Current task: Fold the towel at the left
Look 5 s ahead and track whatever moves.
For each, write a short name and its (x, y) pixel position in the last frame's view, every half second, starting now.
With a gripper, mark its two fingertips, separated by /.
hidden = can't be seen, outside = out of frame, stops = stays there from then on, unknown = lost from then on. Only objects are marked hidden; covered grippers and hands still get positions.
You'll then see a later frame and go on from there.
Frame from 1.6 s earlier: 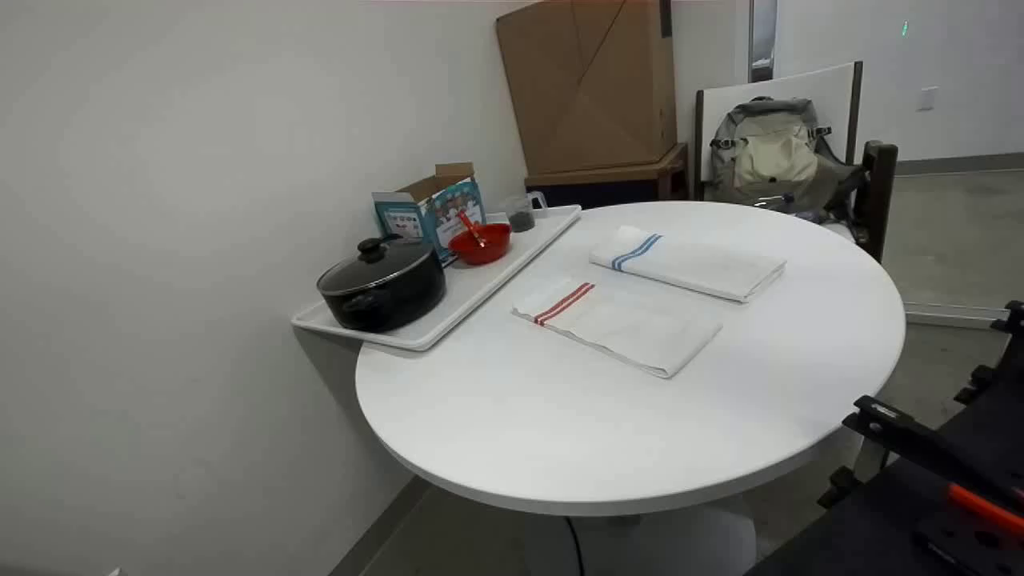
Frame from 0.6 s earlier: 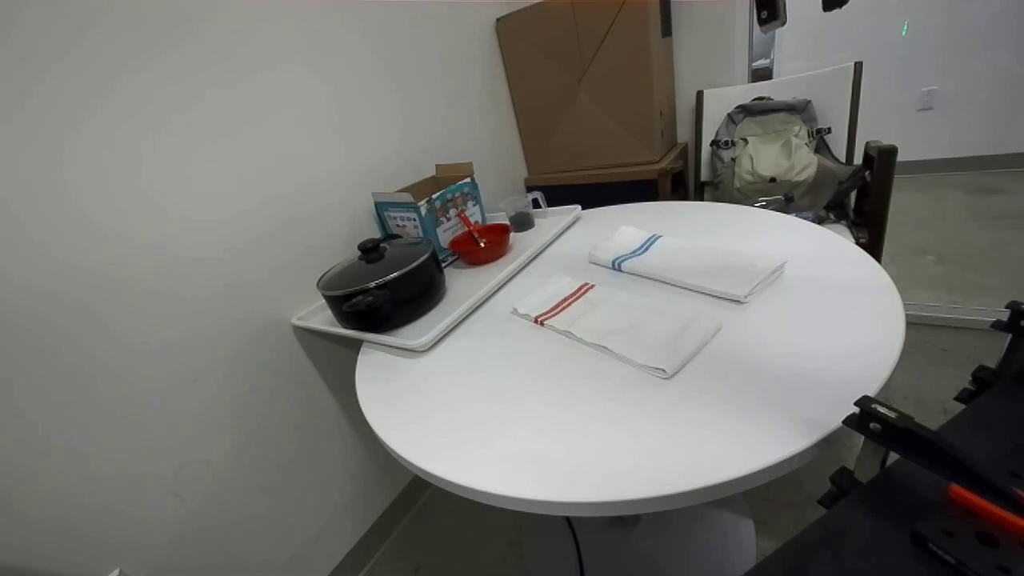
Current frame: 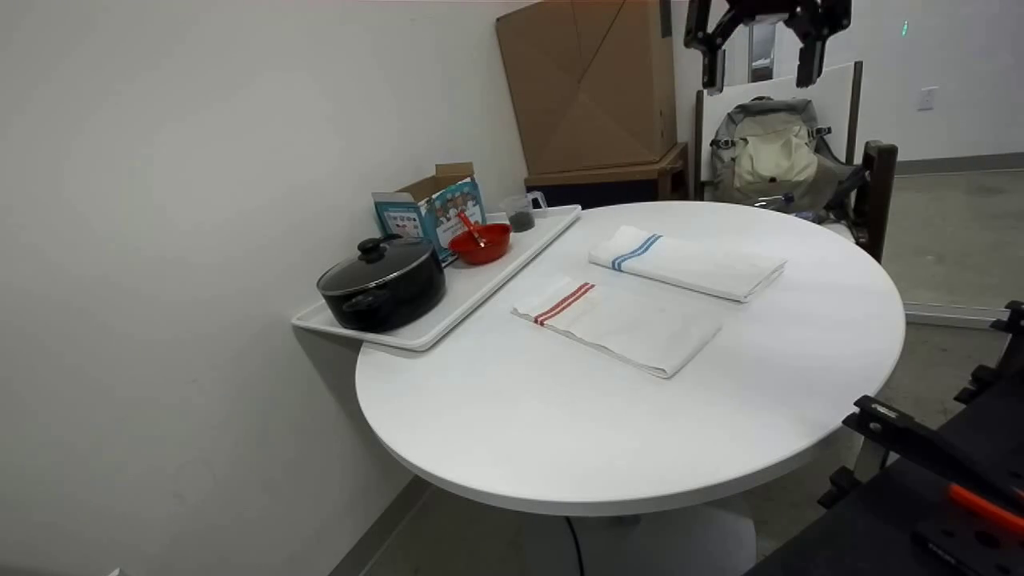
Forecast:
white towel with red stripes: (618, 325) (618, 325) (618, 325) (618, 325) (618, 325) (618, 325) (618, 325) (618, 325) (637, 331) (660, 338) (670, 338)
gripper: (804, 89)/(720, 98) (741, 200)/(667, 189) (720, 249)/(658, 228) (784, 332)/(720, 309) (784, 341)/(721, 317) (745, 343)/(683, 320) (714, 343)/(673, 328) (695, 345)/(689, 343) (704, 347)/(698, 345) (785, 354)/(777, 353) (772, 324)/(764, 323)

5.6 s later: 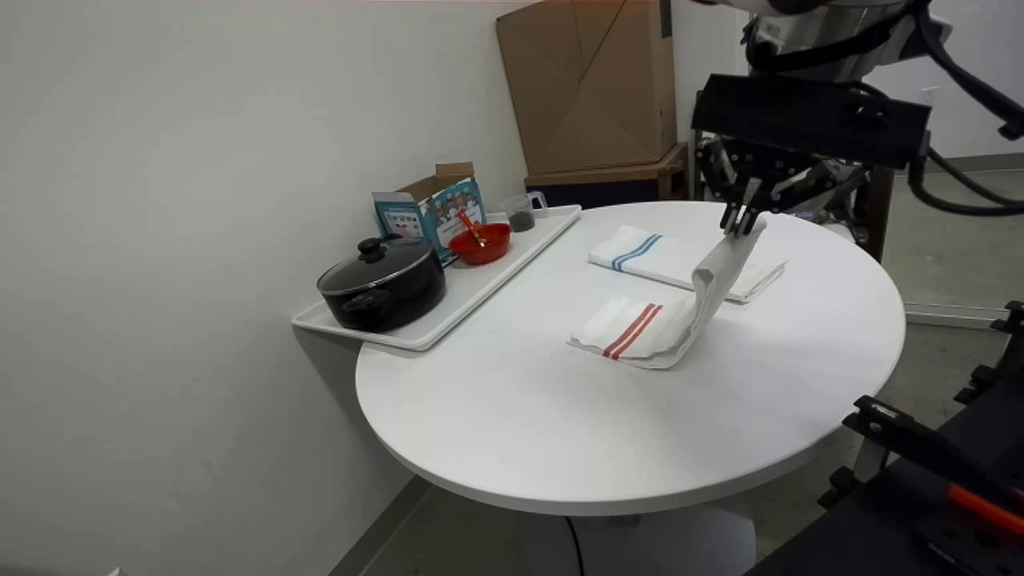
white towel with red stripes: (670, 314) (678, 316) (685, 319) (686, 317) (653, 296) (645, 293) (642, 293) (646, 301) (643, 310) stops
gripper: (736, 235)/(728, 233) (740, 222)/(734, 220) (720, 269)/(714, 267) (701, 261)/(695, 260) (650, 217)/(645, 217) (605, 195)/(600, 195) (629, 214)/(624, 215) (635, 239)/(630, 240) (618, 266)/(613, 268) (614, 266)/(581, 276) (655, 249)/(598, 272)

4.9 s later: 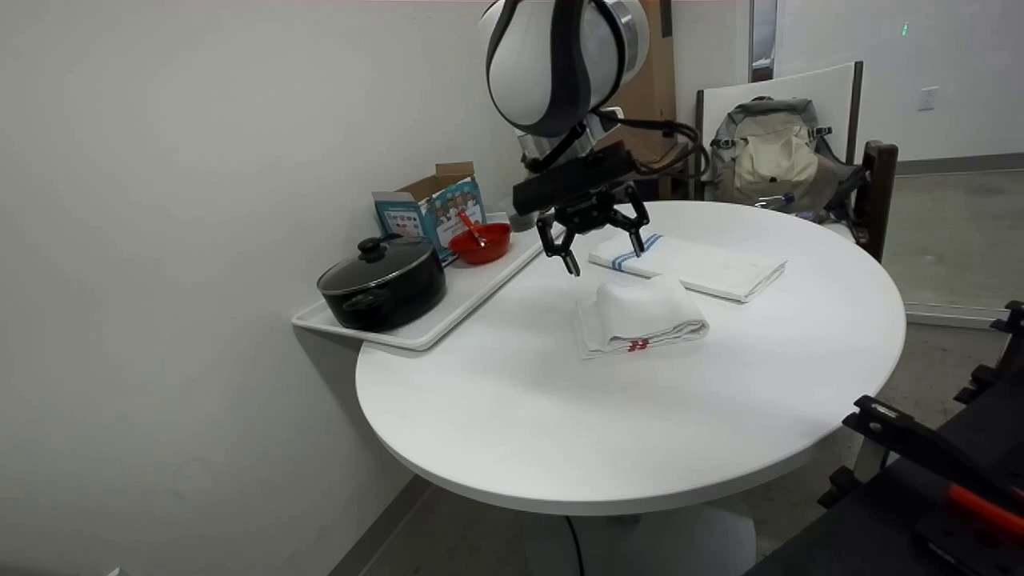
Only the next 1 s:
gripper: (637, 256)/(581, 274) (724, 215)/(665, 251) (793, 189)/(729, 218)

